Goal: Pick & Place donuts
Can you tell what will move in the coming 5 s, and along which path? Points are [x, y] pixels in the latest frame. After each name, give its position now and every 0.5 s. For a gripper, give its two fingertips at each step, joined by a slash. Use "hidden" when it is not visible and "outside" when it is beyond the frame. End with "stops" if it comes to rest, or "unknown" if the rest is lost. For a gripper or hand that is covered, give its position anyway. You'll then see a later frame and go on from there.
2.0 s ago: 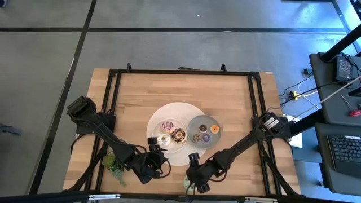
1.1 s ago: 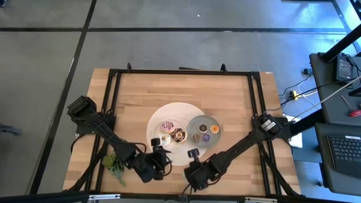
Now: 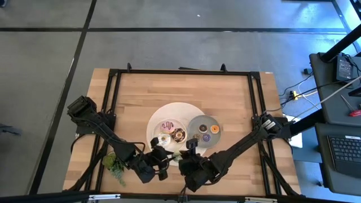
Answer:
green frosted donut: [179, 158] [179, 157] [179, 149] [174, 142] [173, 141] [173, 140] [173, 140] [172, 140] [172, 140] [171, 142] [172, 144]
robot's left gripper: [174, 153]/[176, 157] [174, 157]/[174, 157] [171, 151]/[171, 151] [168, 144]/[168, 144] [169, 141]/[169, 141] [169, 142]/[169, 142] [169, 140]/[169, 141] [168, 140]/[169, 142] [165, 138]/[168, 142] [164, 138]/[168, 144] [164, 139]/[167, 145]
robot's right gripper: [180, 153]/[180, 152] [181, 158]/[181, 156] [193, 145]/[194, 137] [208, 129]/[212, 122] [210, 133]/[213, 125] [205, 142]/[206, 133] [205, 142]/[206, 133] [206, 143]/[206, 135] stops

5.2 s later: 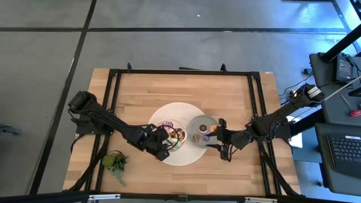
robot's left gripper: [164, 138]/[167, 144] [162, 123]/[165, 130] [167, 131]/[169, 139] [159, 121]/[158, 128] [145, 115]/[144, 122] [136, 108]/[134, 115] [140, 109]/[139, 115] [142, 111]/[141, 117] stops
robot's right gripper: [206, 145]/[206, 136] [206, 143]/[206, 134] [209, 135]/[209, 127] [218, 129]/[218, 121] [226, 123]/[225, 116] [232, 121]/[231, 113] [233, 121]/[232, 113] [233, 121]/[232, 113] [231, 122]/[230, 115] [231, 126]/[229, 118] [229, 120]/[229, 112]

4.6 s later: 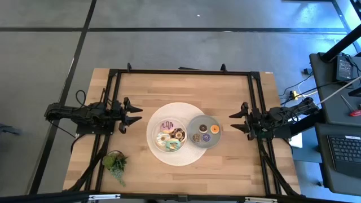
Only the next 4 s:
robot's right gripper: [230, 125]/[229, 117] [229, 120]/[229, 112] [228, 120]/[228, 112] stops

